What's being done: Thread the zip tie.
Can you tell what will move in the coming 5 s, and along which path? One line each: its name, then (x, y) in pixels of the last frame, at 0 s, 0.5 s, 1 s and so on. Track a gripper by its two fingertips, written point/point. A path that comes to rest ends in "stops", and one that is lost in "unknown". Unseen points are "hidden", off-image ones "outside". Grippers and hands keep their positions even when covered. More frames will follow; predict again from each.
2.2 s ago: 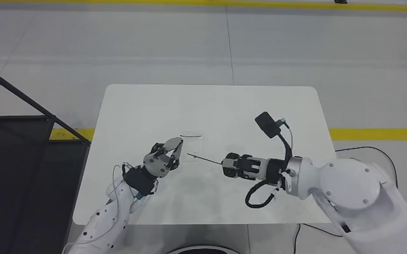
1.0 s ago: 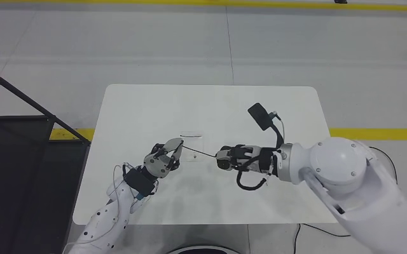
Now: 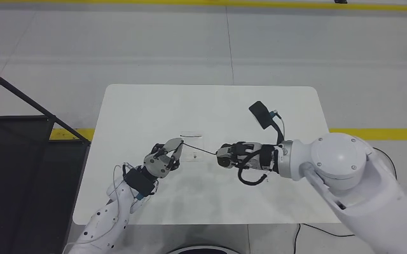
long black zip tie: (200, 149) (200, 149) (200, 150) (200, 150) (197, 151) (198, 147) (198, 145) (198, 143) (200, 139) (197, 142) (200, 154)
robot's right gripper: (217, 152)/(217, 153) (217, 152)/(217, 153) (217, 153)/(217, 153) (216, 153)/(216, 153) (210, 152)/(210, 152) (211, 148)/(211, 148) (214, 144)/(214, 144) (211, 145)/(211, 145) (213, 140)/(213, 140) (214, 146)/(214, 147) (217, 157)/(217, 157)

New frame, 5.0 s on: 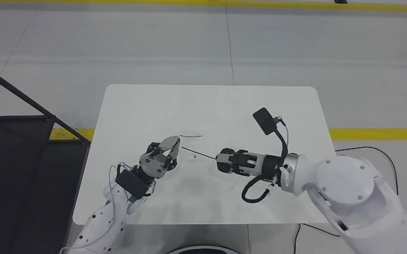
long black zip tie: (200, 154) (201, 152) (200, 151) (200, 150) (200, 150) (202, 149) (203, 148) (204, 148) (205, 149) (207, 154) (209, 158)
small black zip tie: (178, 145) (180, 146) (180, 146) (181, 146) (181, 146) (182, 147) (184, 148) (185, 148) stops
robot's right gripper: (217, 157)/(217, 157) (218, 155)/(218, 156) (216, 155)/(217, 155) (216, 154)/(217, 154) (217, 153)/(217, 154) (217, 151)/(217, 152) (219, 150)/(219, 150) (220, 150)/(220, 150) (220, 152)/(220, 152) (218, 155)/(218, 155) (223, 162)/(223, 162)

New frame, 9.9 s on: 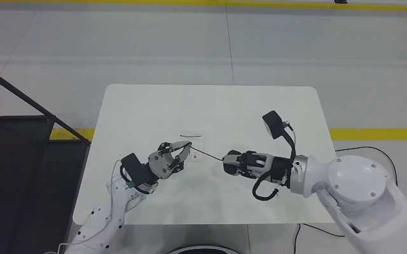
long black zip tie: (207, 154) (207, 154) (207, 153) (207, 153) (207, 153) (207, 154) (208, 148) (207, 141) (207, 142) (210, 145) (211, 145)
small black zip tie: (189, 150) (189, 150) (189, 150) (189, 150) (190, 151) (191, 151) (193, 152) (193, 152) (185, 146) (180, 141) (180, 141)
robot's left gripper: (191, 142)/(191, 142) (190, 142)/(191, 143) (191, 142)/(191, 143) (190, 142)/(190, 142) (190, 142)/(191, 143) (192, 143)/(192, 143) (194, 143)/(194, 144) (194, 143)/(194, 143) (183, 134)/(183, 135) (180, 132)/(181, 132) (180, 132)/(181, 132)
robot's right gripper: (223, 158)/(223, 159) (223, 158)/(223, 158) (223, 158)/(223, 158) (223, 157)/(223, 157) (223, 157)/(223, 157) (221, 156)/(221, 156) (222, 148)/(222, 149) (222, 145)/(222, 146) (222, 147)/(223, 148) (227, 151)/(227, 151) (227, 151)/(227, 151)

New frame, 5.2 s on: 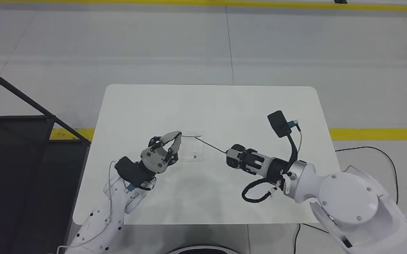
long black zip tie: (211, 145) (212, 145) (214, 148) (207, 151) (205, 151) stops
robot's left gripper: (180, 132)/(181, 132) (187, 134)/(187, 134) (186, 141)/(187, 141) stops
robot's right gripper: (227, 151)/(227, 151) (228, 151)/(228, 151) (229, 153)/(229, 153) (223, 155)/(223, 156) (221, 156)/(221, 156) (220, 156)/(220, 157) stops

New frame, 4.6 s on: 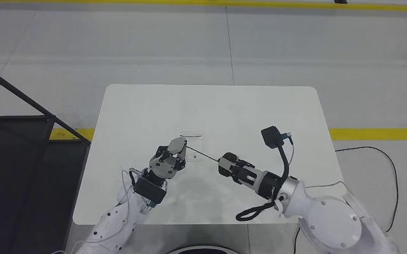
long black zip tie: (203, 154) (203, 153) (203, 153) (202, 152) (200, 152) (198, 151) (198, 150) (196, 151) (194, 149) stops
robot's right gripper: (219, 159)/(219, 159) (219, 158)/(219, 158) (219, 158)/(219, 158) (219, 158)/(219, 158) (215, 158)/(215, 158) (213, 157)/(213, 157) (213, 155)/(213, 155) (211, 157)/(211, 157) (211, 152)/(212, 152) (205, 151)/(205, 151) (206, 153)/(207, 153)

